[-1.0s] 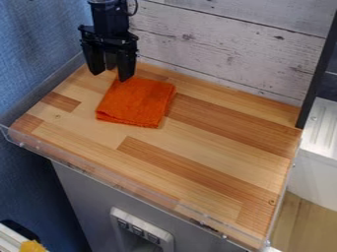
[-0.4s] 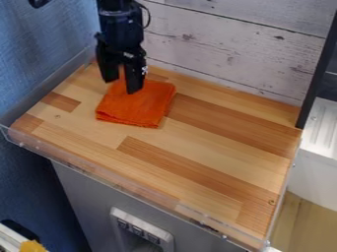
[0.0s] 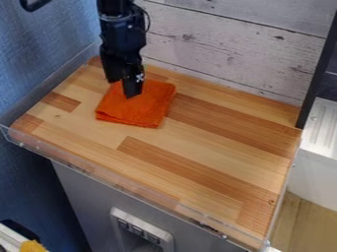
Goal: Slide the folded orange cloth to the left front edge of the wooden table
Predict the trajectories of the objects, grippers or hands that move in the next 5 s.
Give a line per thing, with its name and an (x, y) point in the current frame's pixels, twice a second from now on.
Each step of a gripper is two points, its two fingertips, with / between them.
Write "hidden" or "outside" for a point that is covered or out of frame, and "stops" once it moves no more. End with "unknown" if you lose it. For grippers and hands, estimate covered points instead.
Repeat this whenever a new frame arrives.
folded orange cloth: (136, 101) (136, 101) (136, 101) (136, 101) (136, 101) (135, 102) (115, 106) (97, 115) (84, 121) stops
black robot gripper: (115, 82)/(132, 96) (129, 75)/(140, 88) (137, 82)/(143, 89) (142, 93)/(145, 98) (145, 103)/(147, 106) (144, 105)/(147, 107) (124, 107)/(127, 109) (103, 113)/(110, 114) (99, 105)/(119, 110) (136, 93)/(171, 103) (180, 88)/(224, 102)

